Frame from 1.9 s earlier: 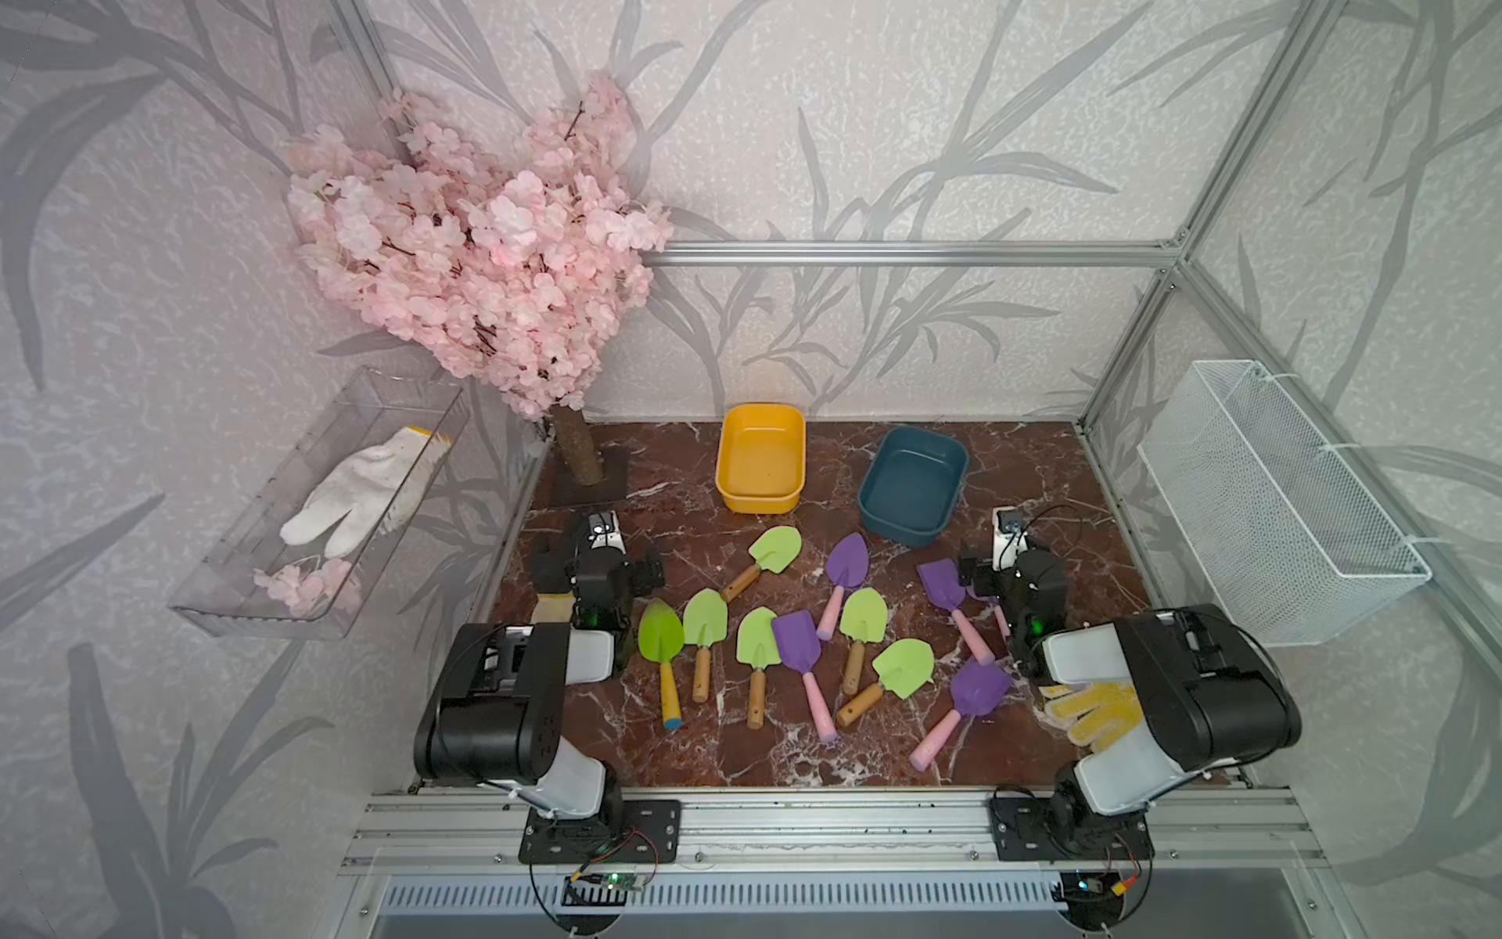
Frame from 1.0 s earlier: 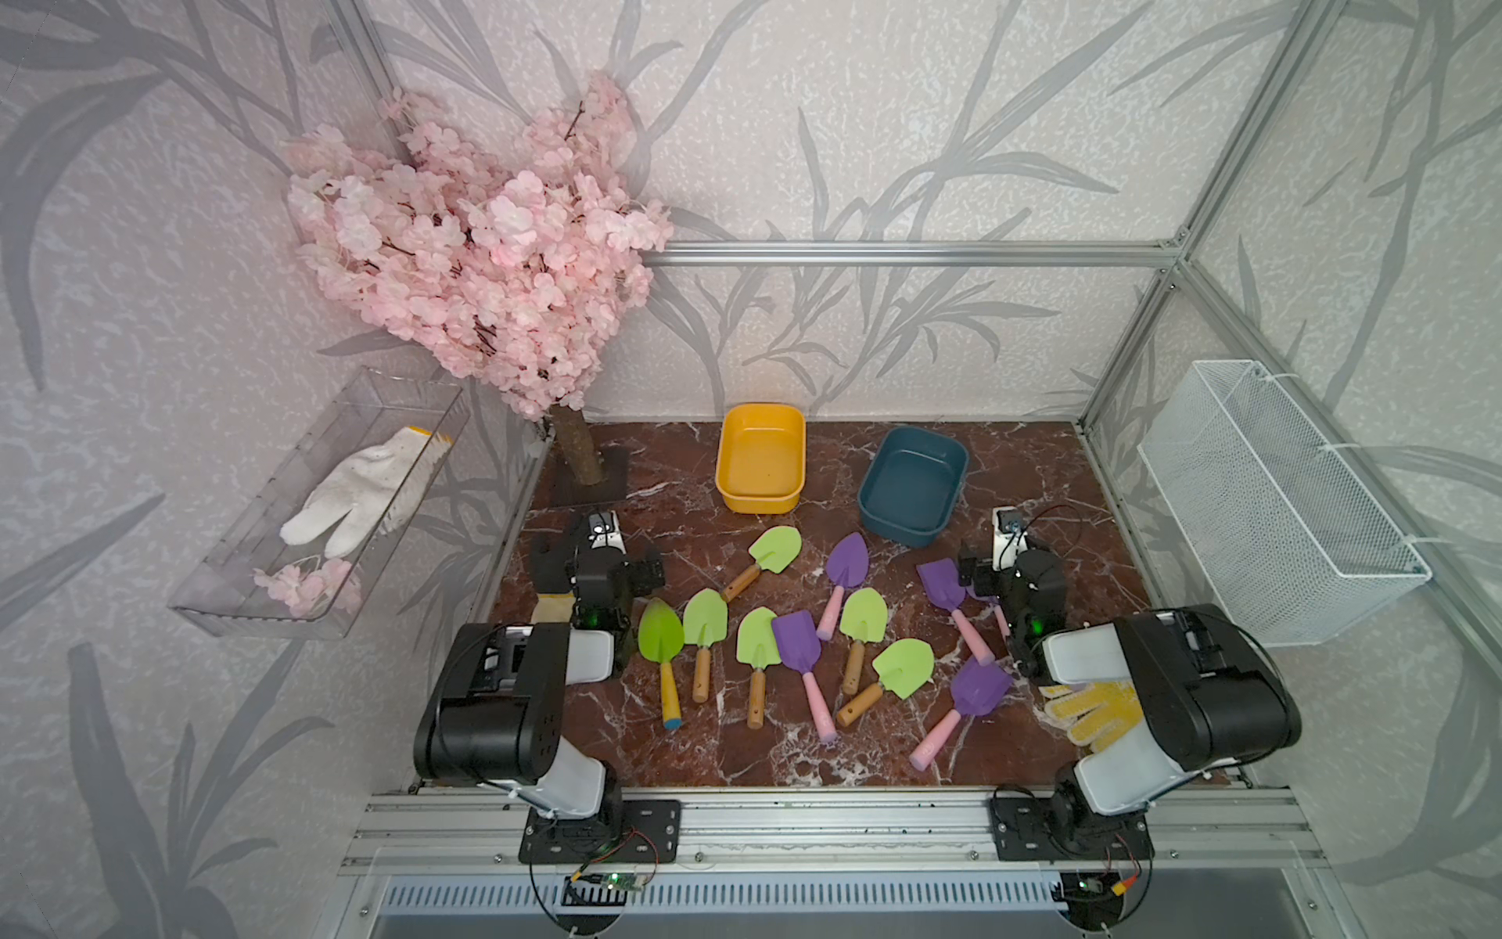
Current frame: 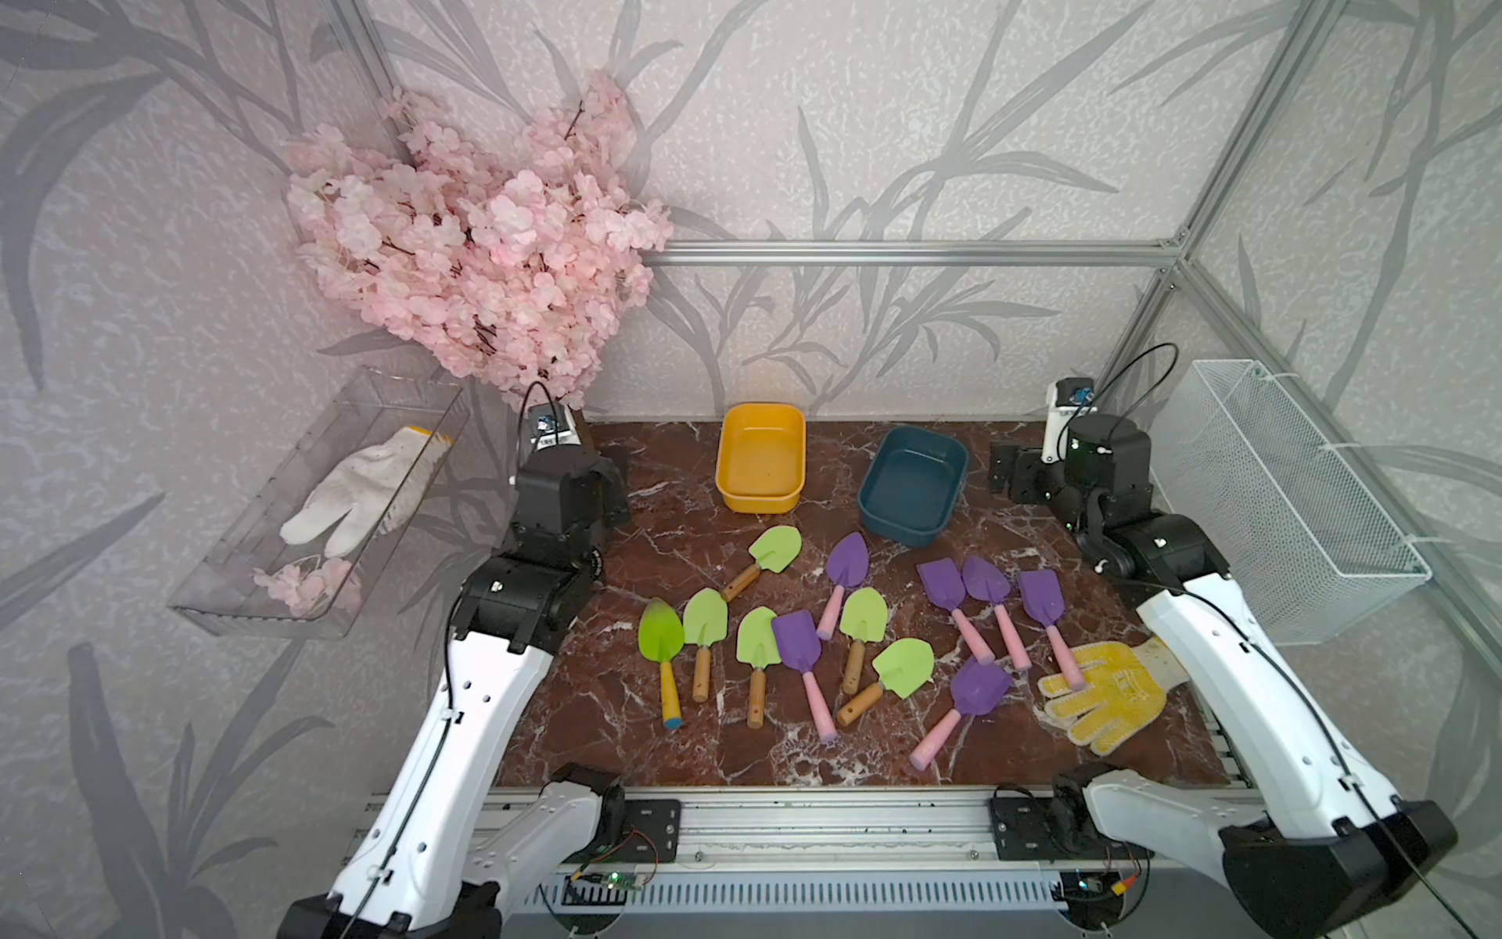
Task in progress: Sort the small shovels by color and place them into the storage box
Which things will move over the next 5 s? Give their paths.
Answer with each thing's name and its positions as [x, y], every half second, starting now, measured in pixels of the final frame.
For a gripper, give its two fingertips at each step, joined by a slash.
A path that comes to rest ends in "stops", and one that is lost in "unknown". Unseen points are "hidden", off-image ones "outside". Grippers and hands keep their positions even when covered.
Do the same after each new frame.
green shovel with yellow handle: [664, 660] [664, 660] [664, 660] [664, 660] [664, 660] [664, 660] [664, 660] [664, 660] [658, 664] [645, 661] [682, 536]
robot's left gripper: [567, 472]/[602, 464] [651, 532]/[677, 529] [642, 648]/[665, 633] [651, 694]/[678, 672] [644, 699]/[678, 675] [649, 696]/[683, 677] [653, 696]/[684, 679] [656, 702]/[680, 688] [660, 697]/[672, 690] [649, 697]/[662, 689] [675, 570]/[688, 565]
robot's right gripper: [991, 446]/[1063, 448] [957, 511]/[1026, 503] [940, 539]/[1006, 531] [941, 552]/[1005, 542] stops

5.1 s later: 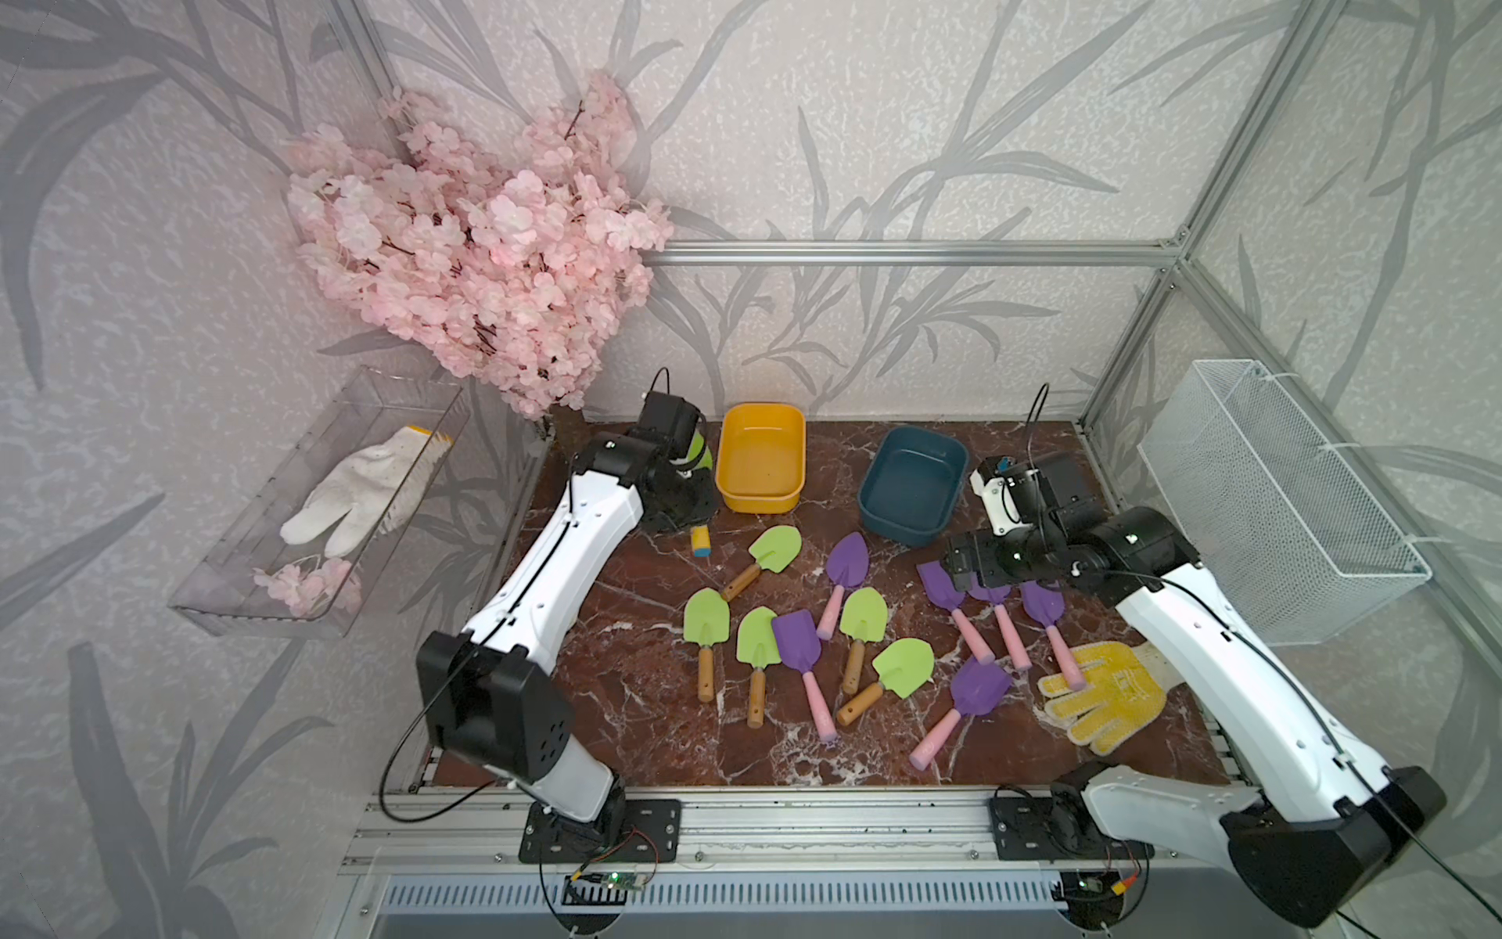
green shovel with yellow handle: [697, 491] [745, 425] [756, 427] [756, 442] [753, 448] [747, 458] [744, 462] hidden hidden hidden [739, 469]
robot's left gripper: [694, 517]/[708, 513] [745, 447]/[756, 445] [753, 446]/[764, 444] [753, 459]/[763, 458] [748, 462]/[758, 461] [742, 480]/[752, 480] [738, 487]/[749, 487] [734, 494]/[745, 495] [734, 495]/[744, 495] [732, 492]/[752, 492] [735, 456]/[766, 457]
robot's right gripper: [941, 560]/[1004, 550] [923, 558]/[983, 549] [913, 562]/[971, 555] [910, 570]/[967, 564] [912, 573]/[970, 569] [914, 576]/[971, 573] [915, 579]/[973, 576] [916, 579]/[973, 576] [917, 581]/[974, 579] [920, 578]/[977, 576] [923, 521]/[977, 533]

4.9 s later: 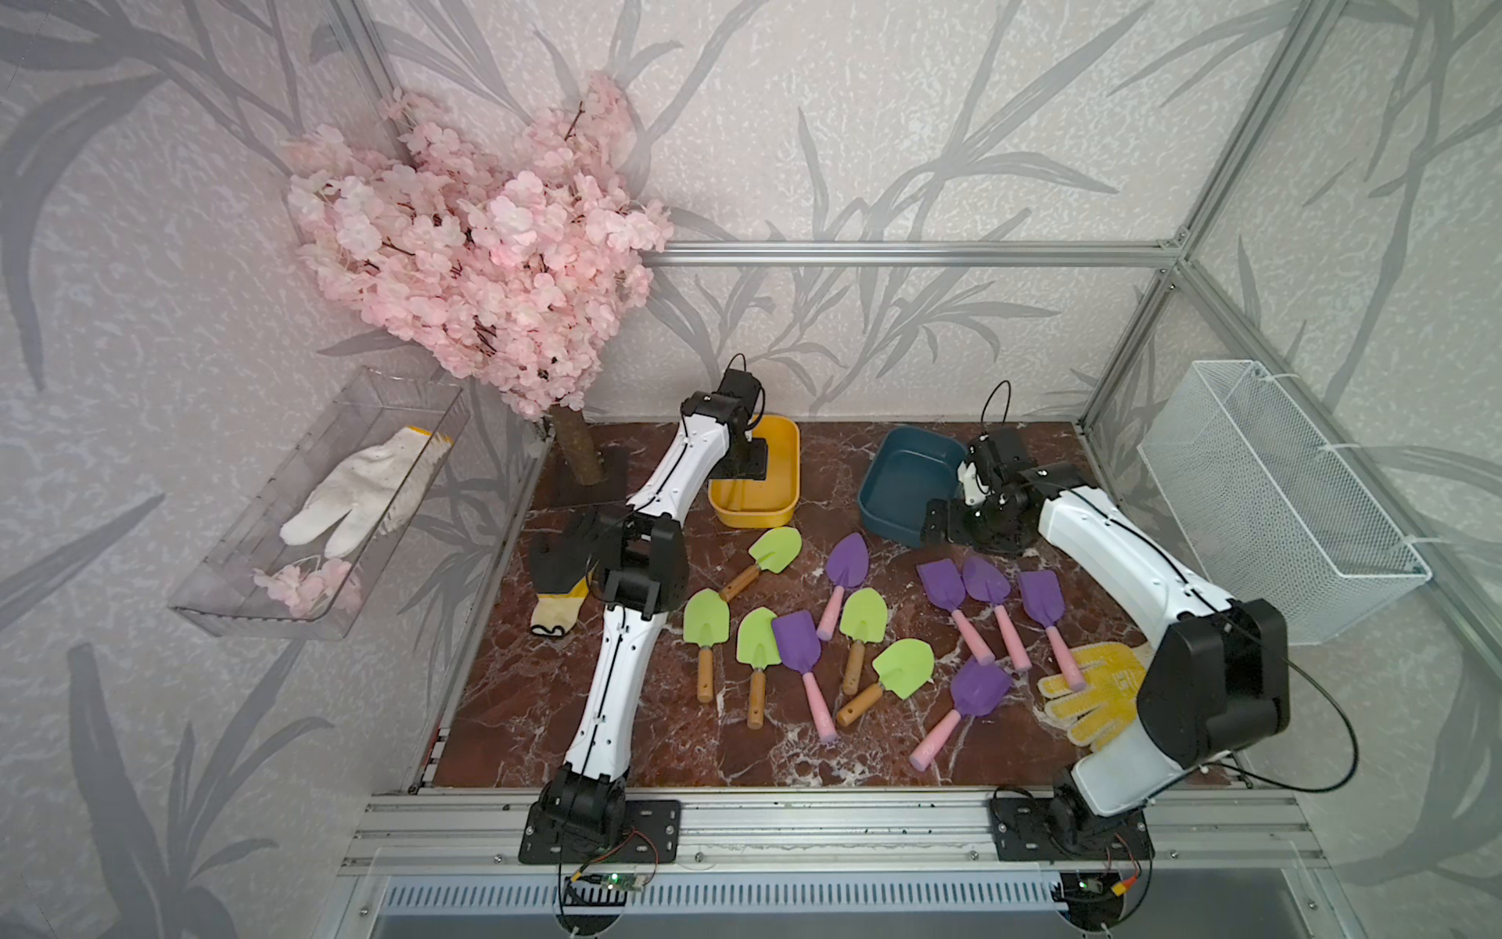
robot's left gripper: [732, 472]/[761, 473] [732, 433]/[768, 434] [690, 455]/[730, 455] [679, 475]/[719, 474] [670, 490]/[711, 488] [660, 494]/[713, 491] [659, 520]/[711, 515] [650, 561]/[701, 554] [649, 568]/[701, 560] [651, 579]/[702, 571] [654, 585]/[704, 577]
robot's right gripper: [922, 535]/[978, 544] [918, 509]/[965, 520] [936, 515]/[963, 519] [948, 504]/[956, 505] [948, 501]/[952, 501] [936, 497]/[962, 497] [967, 473]/[1005, 474] [962, 614]/[1000, 613] [954, 633]/[992, 633] stops

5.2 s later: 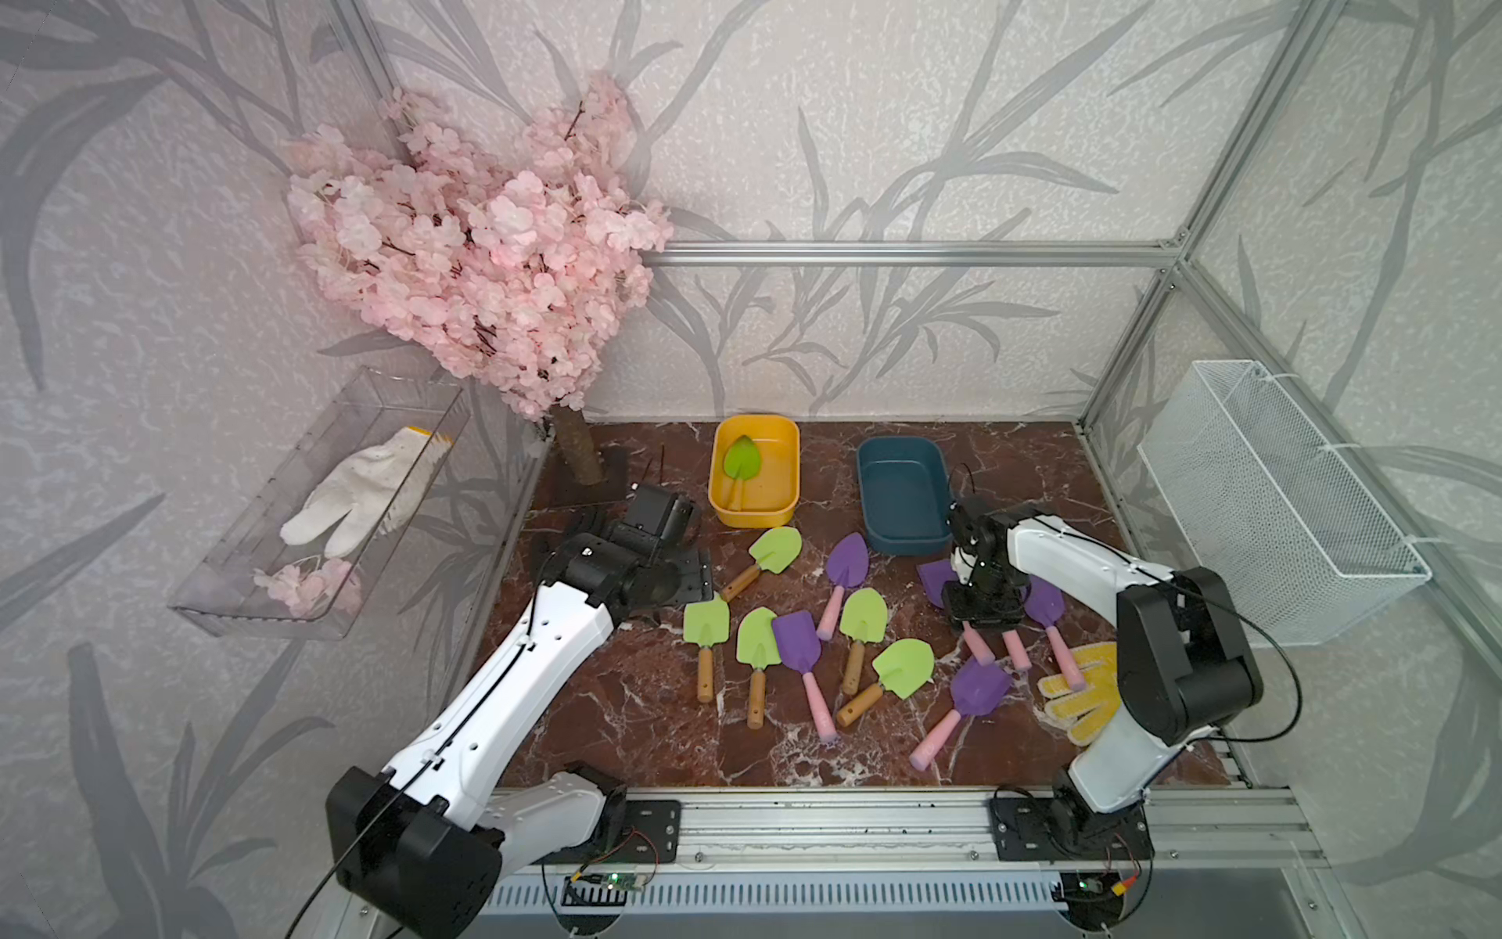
square purple shovel with pink handle: [953, 608] [953, 608] [953, 609] [953, 610] [950, 596] [945, 561] [939, 526] [927, 498] [911, 474] stops
robot's right gripper: [951, 634]/[984, 633] [952, 639]/[979, 639] [958, 640]/[977, 639] [960, 640]/[975, 639] [953, 639]/[968, 638] [959, 644]/[975, 642] [955, 569]/[972, 568] [919, 522]/[934, 522] [903, 498]/[917, 499] [908, 512]/[922, 512] [913, 522]/[926, 522]

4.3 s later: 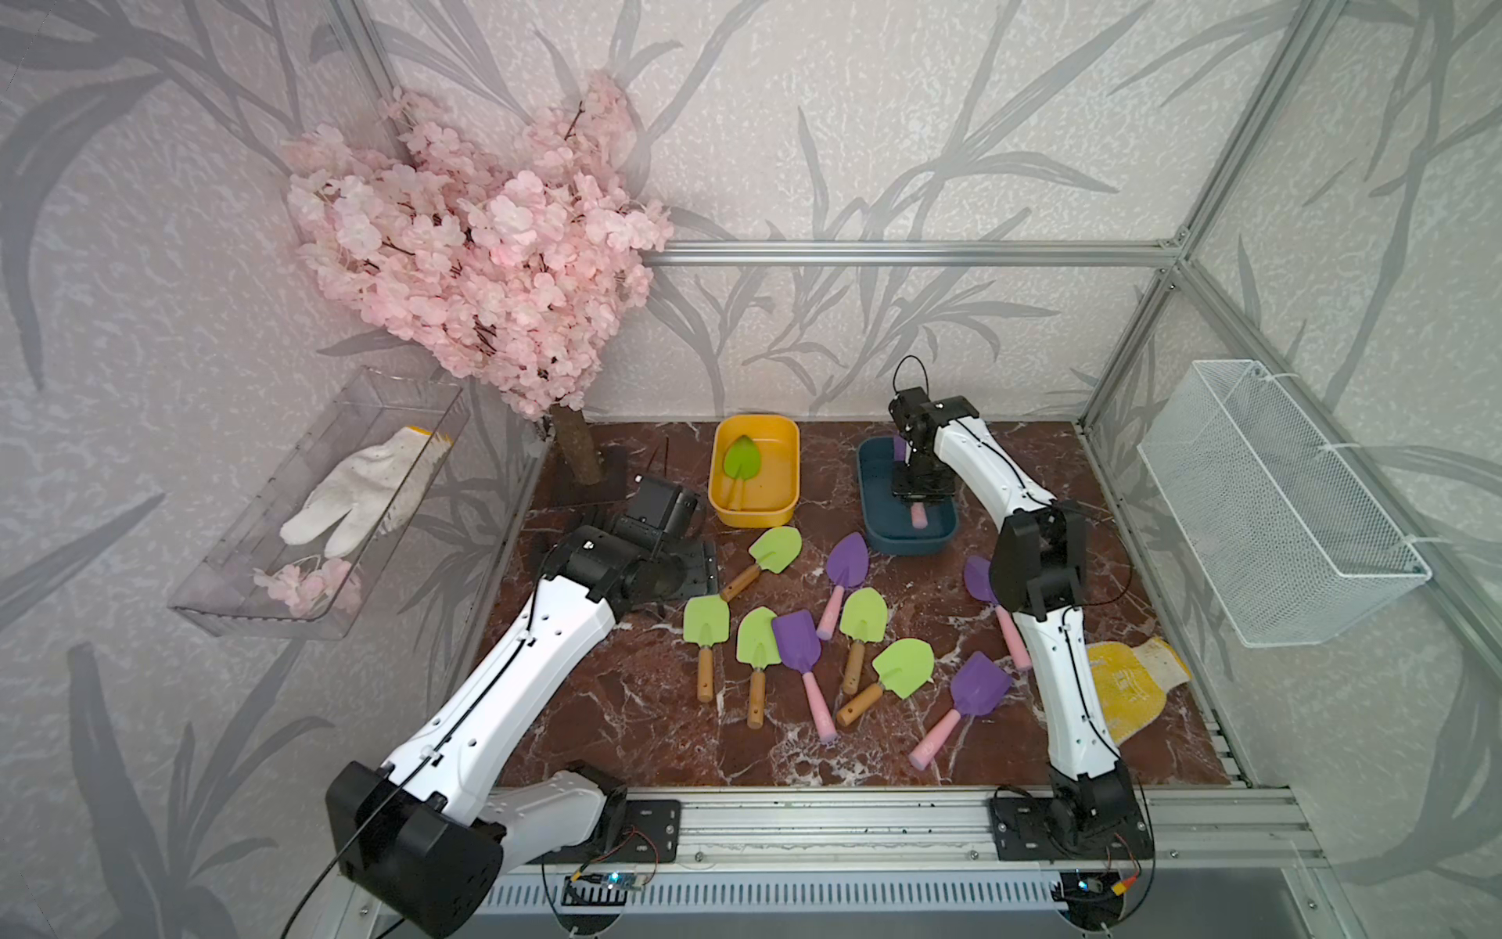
robot's left gripper: [662, 579]/[712, 571] [662, 580]/[713, 572] [662, 580]/[713, 572] [663, 580]/[713, 572] [662, 581]/[712, 573] [664, 583]/[714, 574] [682, 595]/[730, 589] [711, 642]/[757, 640] [725, 677]/[770, 675] [728, 687]/[771, 686] [738, 693]/[770, 693]
robot's right gripper: [907, 504]/[921, 504] [910, 515]/[923, 515] [914, 523]/[927, 523] [912, 523]/[930, 523] [910, 517]/[936, 517] [914, 476]/[944, 477] [903, 521]/[934, 521] [921, 548]/[953, 546] [926, 561]/[958, 558] stops

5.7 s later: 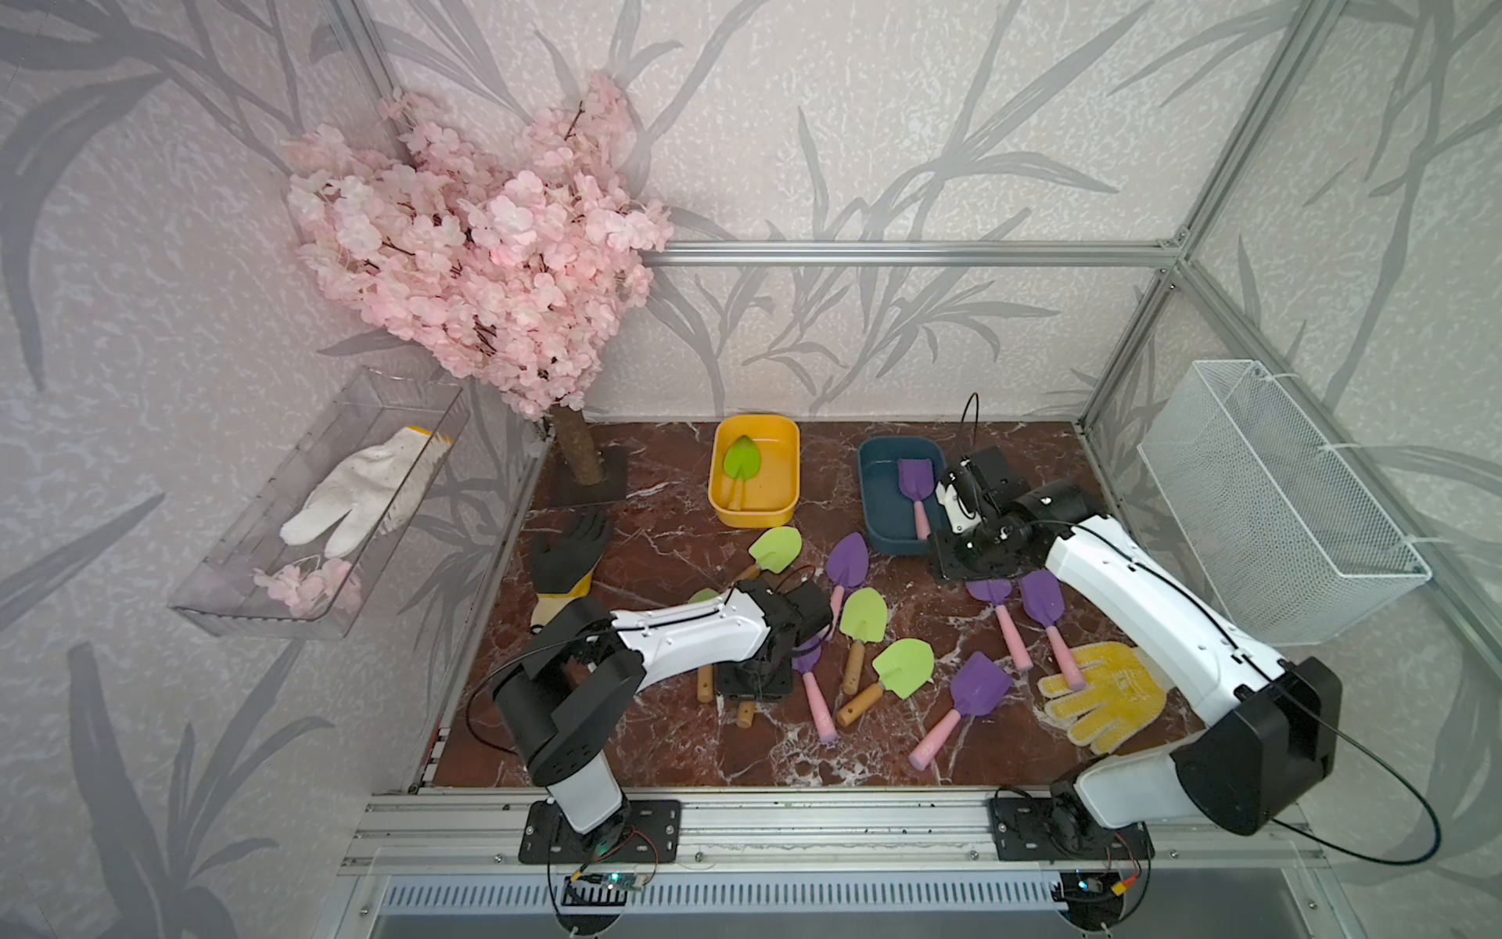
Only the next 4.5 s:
light green shovel with wooden handle: [756, 662] [756, 660] [757, 657] [758, 653] [754, 573] [750, 479] [760, 419] [772, 428] [773, 443] [771, 457]
robot's left gripper: [738, 696]/[759, 696] [740, 697]/[756, 697] [742, 698]/[756, 699] [746, 686]/[760, 687] [735, 656]/[749, 657] [729, 527]/[743, 527] [754, 436]/[766, 435] [767, 446]/[778, 444] [768, 461]/[778, 461] [766, 486]/[777, 486]
robot's right gripper: [928, 567]/[961, 565] [928, 568]/[961, 565] [928, 567]/[961, 565] [928, 567]/[961, 565] [928, 567]/[960, 564] [931, 567]/[963, 565] [933, 578]/[965, 575] [929, 592]/[960, 589] stops

